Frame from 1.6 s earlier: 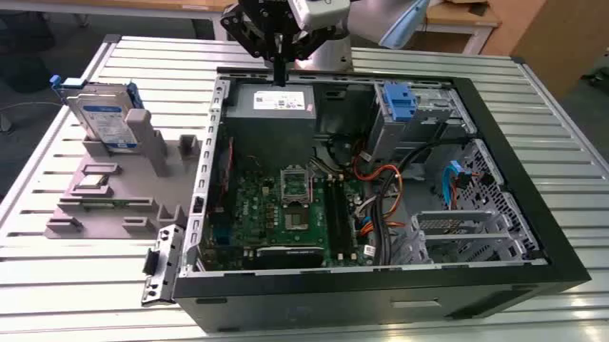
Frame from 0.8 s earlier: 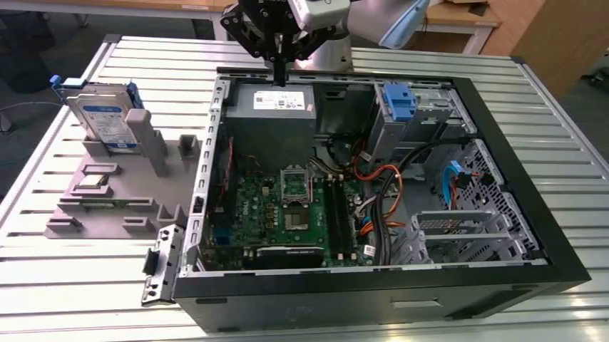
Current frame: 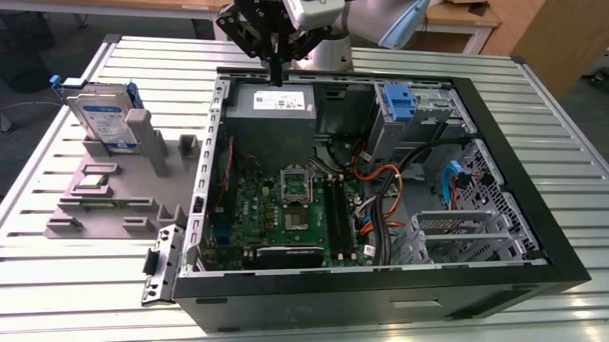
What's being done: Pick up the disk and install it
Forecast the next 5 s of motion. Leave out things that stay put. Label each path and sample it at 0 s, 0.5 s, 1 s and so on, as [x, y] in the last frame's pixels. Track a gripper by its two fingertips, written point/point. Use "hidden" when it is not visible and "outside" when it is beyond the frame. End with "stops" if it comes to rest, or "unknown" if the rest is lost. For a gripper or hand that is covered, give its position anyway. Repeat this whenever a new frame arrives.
black robot gripper: [273, 85]/[279, 85] [267, 85]/[272, 85] [260, 85]/[266, 85] [254, 85]/[260, 85] [248, 85]/[254, 85] [243, 85]/[248, 85] [238, 85]/[244, 85] [233, 85]/[239, 85] [228, 84]/[234, 84] [224, 84]/[230, 84] [220, 84]/[226, 84]

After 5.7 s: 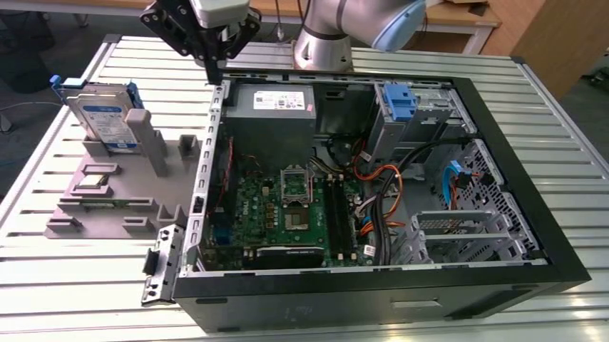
black robot gripper: [212, 84]/[218, 84] [206, 84]/[212, 84] [199, 85]/[204, 85] [189, 85]/[195, 85] [179, 85]/[185, 85] [165, 84]/[171, 84] [151, 82]/[157, 82] [140, 81]/[146, 81] [131, 80]/[137, 80] [122, 78]/[128, 78] [113, 77]/[119, 77]

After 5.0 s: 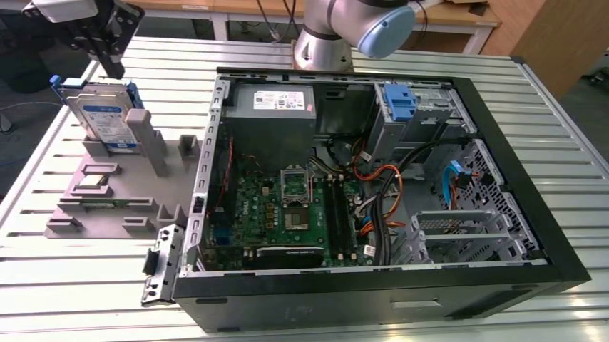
black robot gripper: [113, 77]/[119, 77] [106, 76]/[111, 76] [98, 75]/[104, 75] [91, 74]/[96, 74] [84, 72]/[89, 72] [81, 73]/[87, 73] [81, 74]/[86, 74] [82, 76]/[88, 76] stops

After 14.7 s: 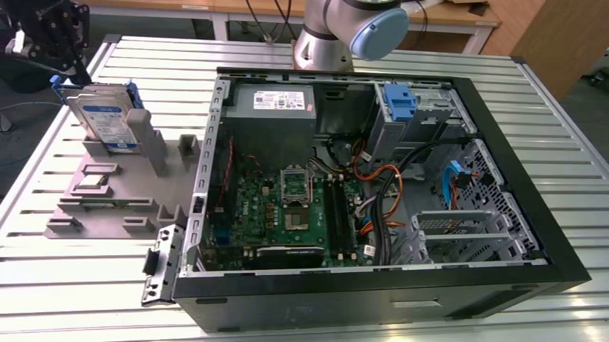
black robot gripper: [83, 85]/[86, 82] [85, 85]/[87, 82] [87, 85]/[89, 83] [91, 85]/[93, 83] [93, 85]/[95, 83] [93, 85]/[95, 83] [93, 85]/[94, 83] [93, 85]/[94, 83] [93, 85]/[94, 83] [88, 88]/[96, 79] [85, 92]/[98, 74]

